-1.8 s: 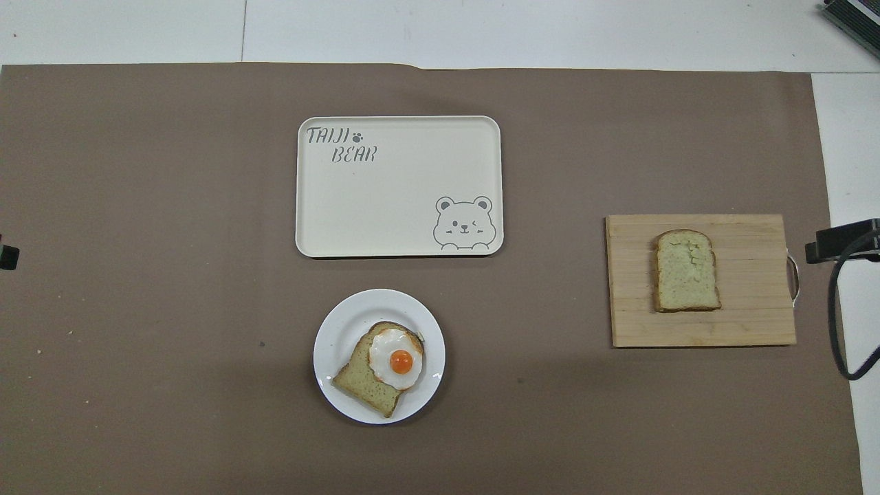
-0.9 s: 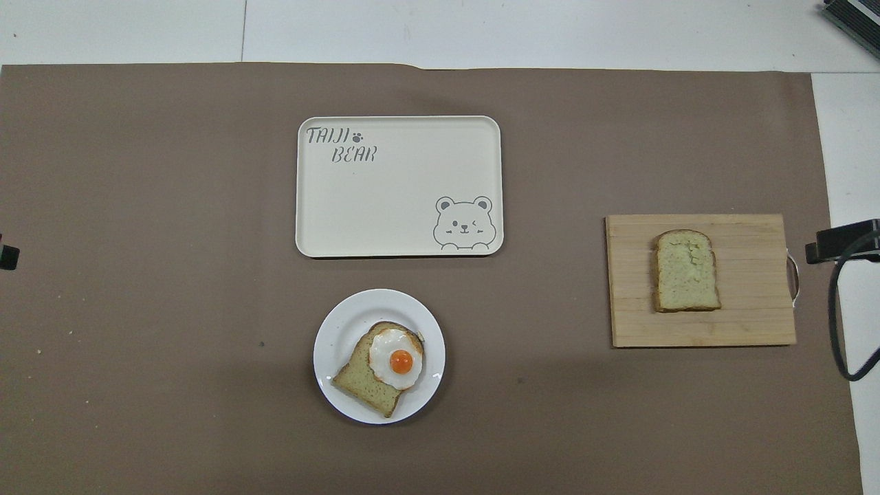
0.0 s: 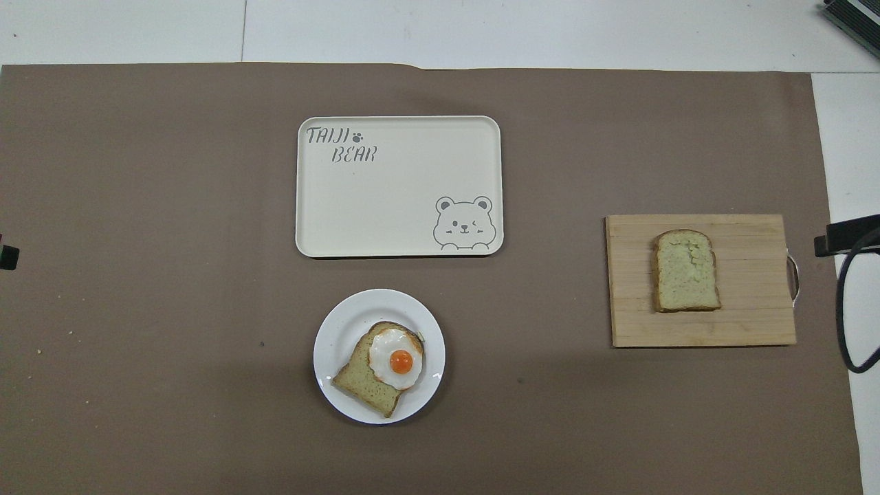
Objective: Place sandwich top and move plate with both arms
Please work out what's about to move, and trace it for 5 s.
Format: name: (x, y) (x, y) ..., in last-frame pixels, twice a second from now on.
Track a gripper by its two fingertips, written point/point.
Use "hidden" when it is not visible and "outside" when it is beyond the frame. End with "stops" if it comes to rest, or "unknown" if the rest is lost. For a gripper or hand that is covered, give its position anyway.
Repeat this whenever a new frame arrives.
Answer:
robot's right gripper: outside/(823, 247) outside/(823, 247) outside/(823, 247) outside/(823, 247) outside/(821, 247) outside/(817, 247) outside/(817, 248) outside/(817, 248) outside/(819, 259) outside/(805, 253) (820, 242)/(754, 238)

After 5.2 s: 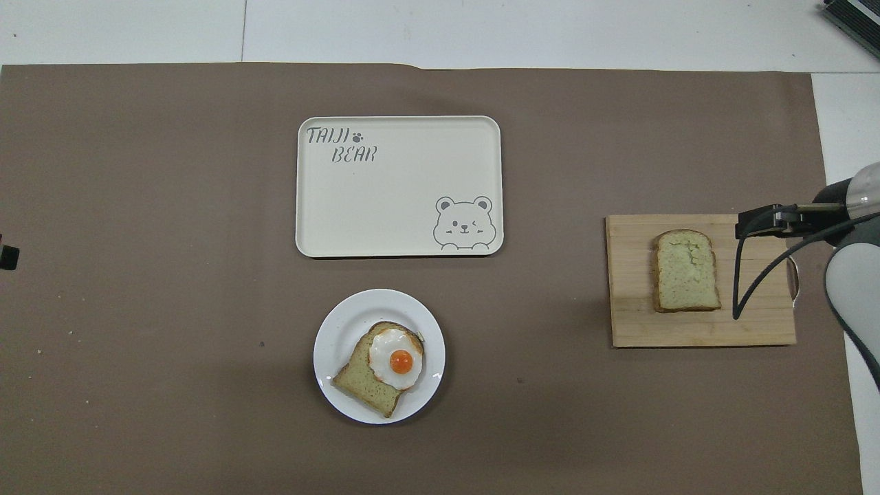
plain bread slice: (686, 271) (686, 271) (686, 271) (686, 271) (686, 271) (686, 271) (686, 271) (688, 270) (690, 269) (690, 263) (699, 258)
robot's right gripper: (805, 235)/(741, 232) (769, 224)/(710, 222) (746, 220)/(689, 219) (727, 223)/(672, 223) (718, 229)/(667, 229) (739, 243)/(692, 245) (736, 250)/(693, 251) (724, 251)/(692, 254) (709, 251)/(699, 252) (711, 246)/(706, 246) (721, 240)/(716, 241)

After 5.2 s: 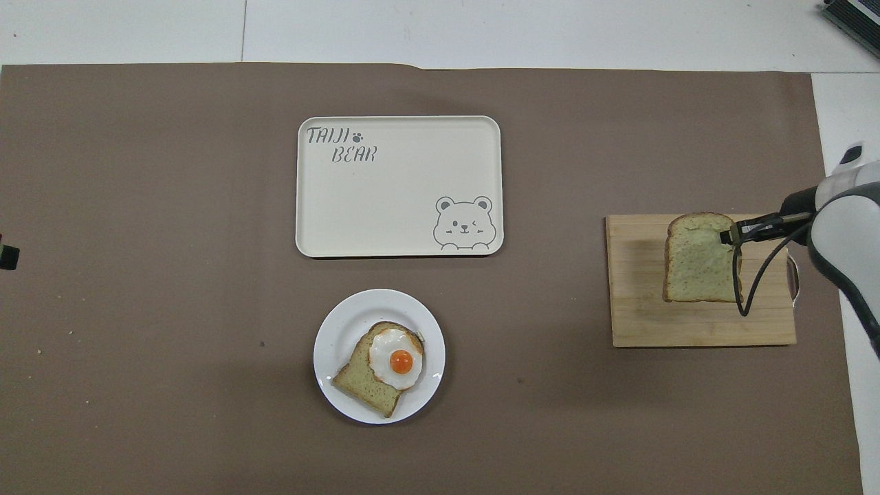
plain bread slice: (703, 257) (678, 263) (630, 284) (567, 304) (483, 325) (416, 348) (386, 363) (374, 366) stops
robot's right gripper: (729, 238)/(724, 238) (707, 241)/(702, 242) (652, 261)/(648, 262) (590, 280)/(585, 280) (512, 297)/(506, 298) (438, 325)/(432, 326) (412, 336)/(406, 338) (396, 345)/(391, 347) (400, 341)/(395, 342) (412, 339)/(388, 343) (446, 313)/(399, 326)

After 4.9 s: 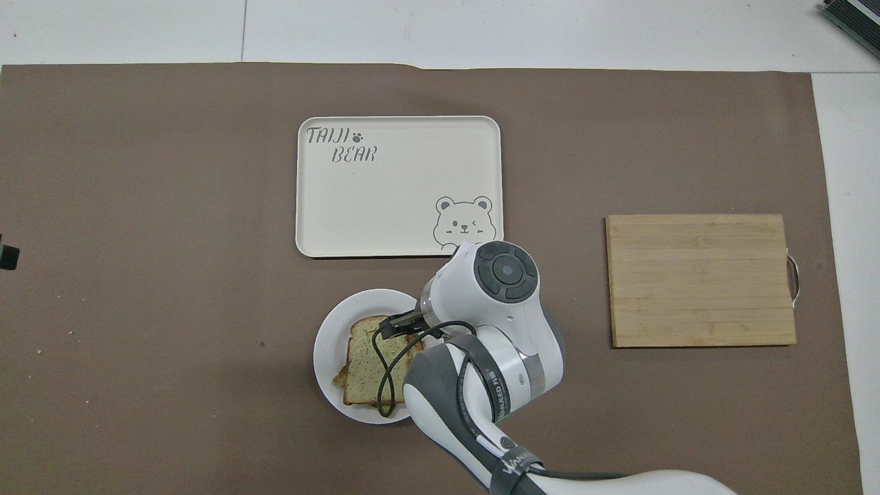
robot's left gripper: (9, 259)/outside (9, 259)/outside (9, 259)/outside (60, 265)/outside (222, 273)/(165, 259) (305, 318)/(261, 296) (324, 338)/(285, 318) (338, 342)/(303, 325) (331, 343)/(322, 339) (330, 348)/(323, 345) (321, 340)/(318, 339)
robot's right gripper: (442, 319)/(394, 331) (506, 274)/(456, 288) (583, 258)/(526, 271) (683, 259)/(615, 265) (762, 264)/(690, 261) outside/(799, 272) (875, 270)/(793, 269) outside/(816, 255) outside/(810, 255) outside/(821, 257) outside/(829, 255)

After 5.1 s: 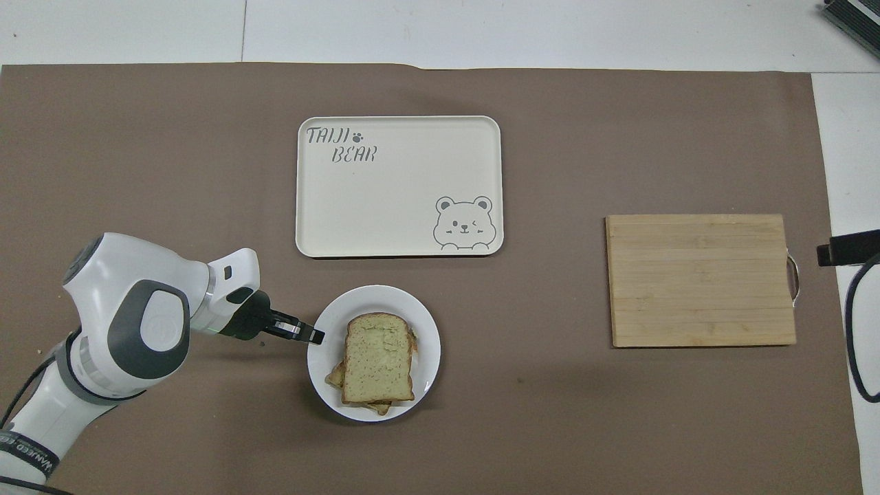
plain bread slice: (378, 359) (376, 315) (385, 251) (400, 197) (416, 188) stops
white round plate: (374, 353) (369, 311) (378, 248) (392, 194) (410, 185) stops
bread slice with fried egg: (374, 364) (370, 322) (381, 258) (397, 204) (414, 193) stops
robot's left gripper: (321, 337)/(318, 336) (315, 293)/(314, 293) (319, 236)/(318, 236) (335, 188)/(334, 189) (358, 182)/(356, 182) (343, 177)/(321, 180) (292, 160)/(250, 156) (175, 157)/(117, 141) (9, 217)/outside outside (20, 263)/outside

